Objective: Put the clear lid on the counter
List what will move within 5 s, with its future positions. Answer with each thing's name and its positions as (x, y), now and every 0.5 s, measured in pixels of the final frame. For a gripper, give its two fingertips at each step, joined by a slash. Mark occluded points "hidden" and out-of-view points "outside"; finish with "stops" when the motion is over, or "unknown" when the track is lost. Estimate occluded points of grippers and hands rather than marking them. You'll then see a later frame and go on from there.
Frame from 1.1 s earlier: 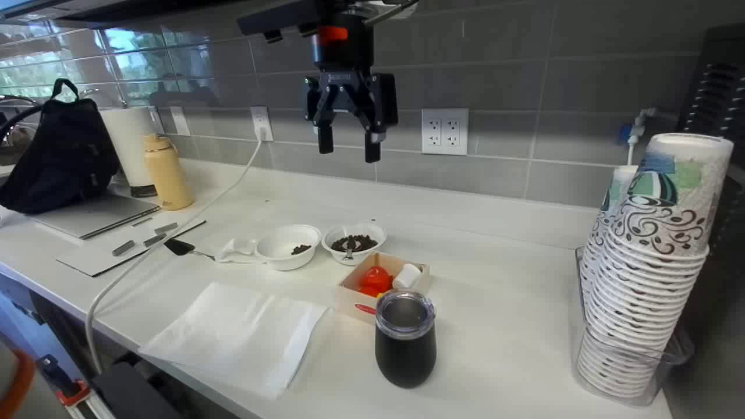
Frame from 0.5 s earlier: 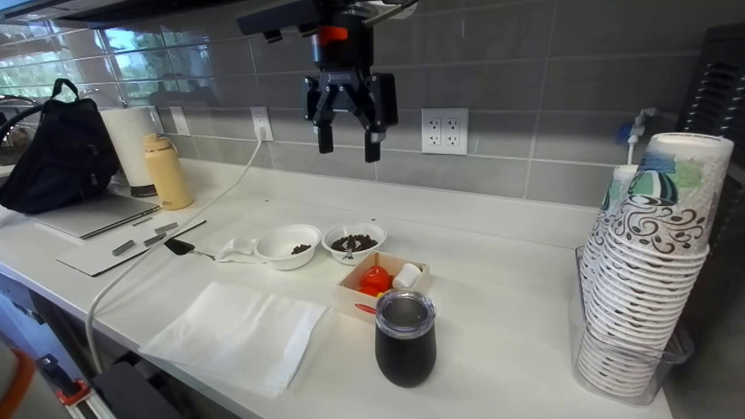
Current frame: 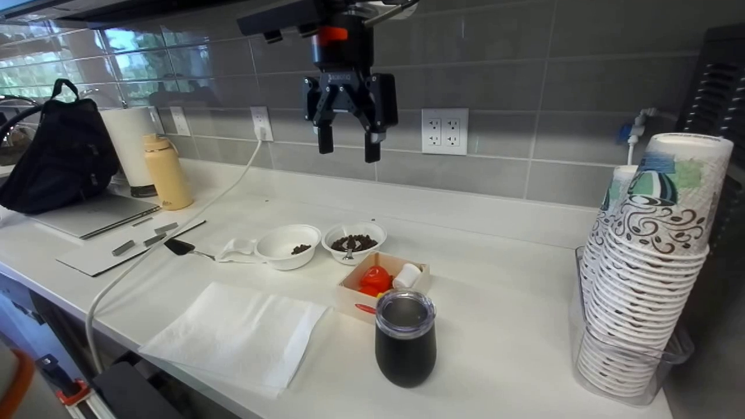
gripper: (373, 162)/(330, 155) (373, 164)/(330, 156) (387, 192)/(341, 177) (424, 230)/(377, 206) (426, 269)/(382, 241) (432, 299)/(389, 266) (429, 328)/(387, 292) (428, 335)/(387, 299) (434, 329)/(392, 294) stops

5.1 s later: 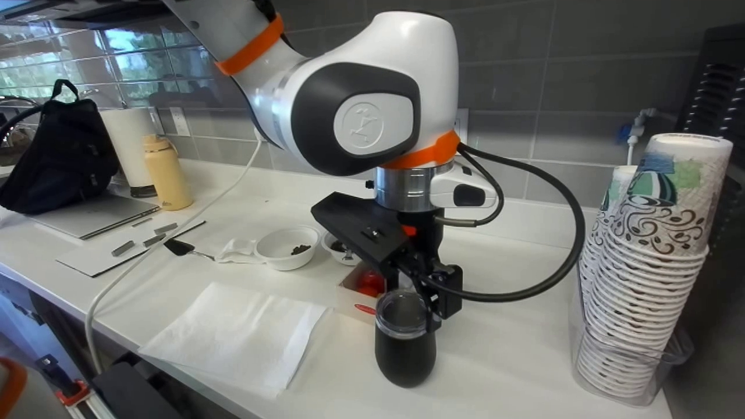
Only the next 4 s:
clear round plastic lid: (405, 313) (400, 301) (404, 270) (431, 252) (443, 272) (456, 293) (459, 319) (458, 328) (458, 328)
gripper: (432, 326)/(393, 294) (428, 315)/(389, 285) (428, 281)/(389, 254) (464, 260)/(423, 234) (476, 275)/(440, 247) (481, 301)/(447, 274) (481, 332)/(448, 302) (492, 325)/(456, 293) (497, 288)/(459, 261)

